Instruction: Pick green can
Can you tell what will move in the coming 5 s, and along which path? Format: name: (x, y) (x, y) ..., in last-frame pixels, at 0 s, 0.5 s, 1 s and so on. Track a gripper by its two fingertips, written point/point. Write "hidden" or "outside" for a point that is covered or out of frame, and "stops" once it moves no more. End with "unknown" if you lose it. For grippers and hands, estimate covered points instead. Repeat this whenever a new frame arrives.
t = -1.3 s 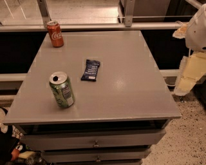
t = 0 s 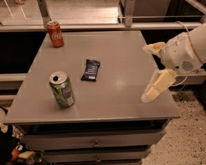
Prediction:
white gripper with yellow fingers: (144, 49)/(144, 99) (130, 52)/(127, 99) (116, 56)/(114, 100) (112, 56)/(110, 101) (106, 57)/(104, 104) (98, 62)/(95, 109) (89, 63)/(86, 110) (81, 62)/(77, 110) (74, 63)/(70, 111) (67, 69)/(63, 108) (61, 74)/(56, 105)

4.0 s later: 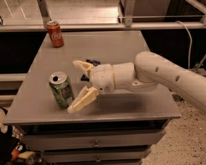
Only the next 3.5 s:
green can: (62, 90) (62, 90) (61, 91) (60, 91) (59, 91) (59, 92) (57, 87) (55, 81)
white gripper with yellow fingers: (74, 63)/(70, 111) (67, 69)/(63, 108) (61, 74)/(56, 105) (57, 79)/(51, 102) (56, 80)/(51, 101) (55, 80)/(50, 101) (53, 74)/(48, 97) (51, 67)/(47, 92)

